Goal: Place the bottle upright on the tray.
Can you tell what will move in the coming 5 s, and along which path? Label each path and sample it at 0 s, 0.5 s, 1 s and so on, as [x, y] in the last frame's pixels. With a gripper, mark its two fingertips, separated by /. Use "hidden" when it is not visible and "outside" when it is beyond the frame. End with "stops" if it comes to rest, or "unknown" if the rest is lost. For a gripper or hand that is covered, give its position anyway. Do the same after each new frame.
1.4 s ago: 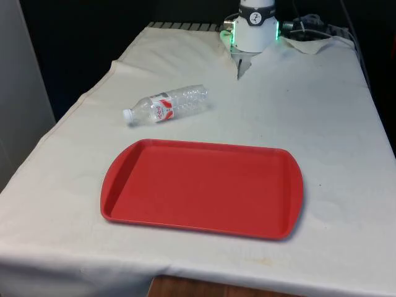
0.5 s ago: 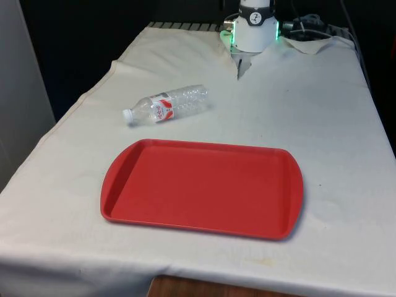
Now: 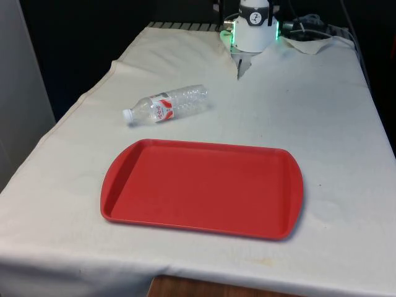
black two-finger gripper: [221, 24]/[270, 25] [221, 32]/[269, 33] [221, 39]/[268, 41] [221, 47]/[267, 50] [220, 56]/[265, 59] [219, 62]/[264, 65] [217, 67]/[261, 70] [212, 71]/[255, 76] [201, 73]/[242, 79] [188, 72]/[228, 79] [178, 70]/[216, 79]

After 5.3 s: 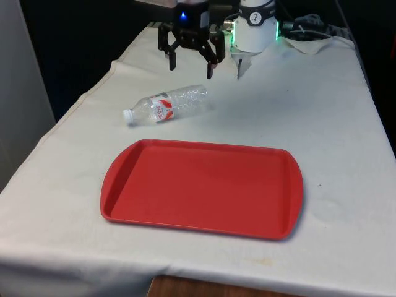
black two-finger gripper: [172, 69]/[209, 78] [169, 70]/[204, 80] [167, 70]/[199, 82] [164, 70]/[194, 84] [162, 70]/[189, 86] [158, 70]/[182, 86] [155, 69]/[176, 87] [153, 69]/[173, 87] [152, 71]/[171, 89] [152, 76]/[170, 92] [146, 76]/[163, 92]

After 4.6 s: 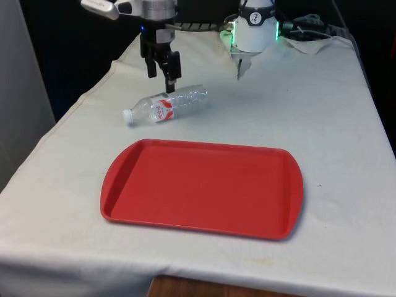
black two-finger gripper: [152, 77]/[170, 92] [145, 76]/[162, 92] [138, 76]/[153, 92] [132, 76]/[147, 92] [132, 77]/[147, 93] [133, 79]/[148, 94] [135, 80]/[150, 95] [136, 82]/[151, 97] [135, 84]/[150, 98] [136, 85]/[151, 99] [139, 88]/[153, 102]

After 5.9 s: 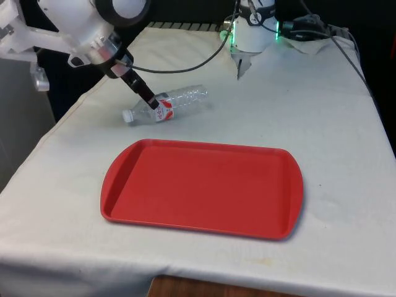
black two-finger gripper: [142, 94]/[156, 108] [142, 96]/[156, 110] [142, 98]/[155, 112] [142, 100]/[155, 114] [143, 103]/[156, 117] [144, 105]/[157, 120] [146, 106]/[159, 121] [148, 105]/[161, 120] [149, 106]/[162, 120] [151, 105]/[164, 119] [154, 106]/[167, 121]

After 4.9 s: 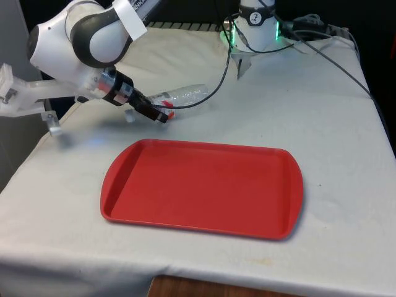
clear plastic bottle with red label: [170, 104] [170, 103] [170, 101] [169, 98] [168, 90] [167, 79] [164, 83] [159, 80] [154, 71] [147, 58] [142, 42]
black two-finger gripper: [153, 106]/[166, 121] [154, 106]/[167, 121] [155, 106]/[166, 117] [156, 104]/[164, 112] [156, 95]/[164, 104] [155, 84]/[163, 93] [152, 88]/[159, 96] [148, 83]/[155, 92] [143, 74]/[150, 82] [138, 61]/[145, 69] [133, 45]/[140, 53]

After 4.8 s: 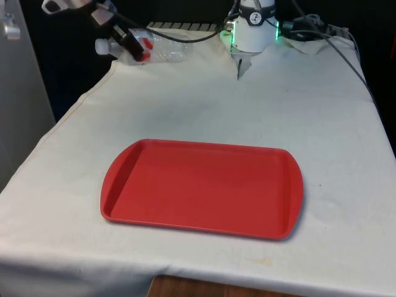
clear plastic bottle with red label: [142, 47] [142, 35] [146, 27] [153, 27] [160, 29] [163, 30] [159, 31] [157, 30] [153, 25] [147, 23] [139, 24]
black two-finger gripper: [134, 50]/[141, 58] [132, 38]/[138, 46] [134, 33]/[142, 39] [140, 33]/[149, 39] [146, 34]/[158, 40] [149, 36]/[162, 41] [145, 37]/[160, 41] [141, 36]/[157, 40] [137, 31]/[154, 33] [130, 28]/[149, 31] [122, 32]/[142, 35]

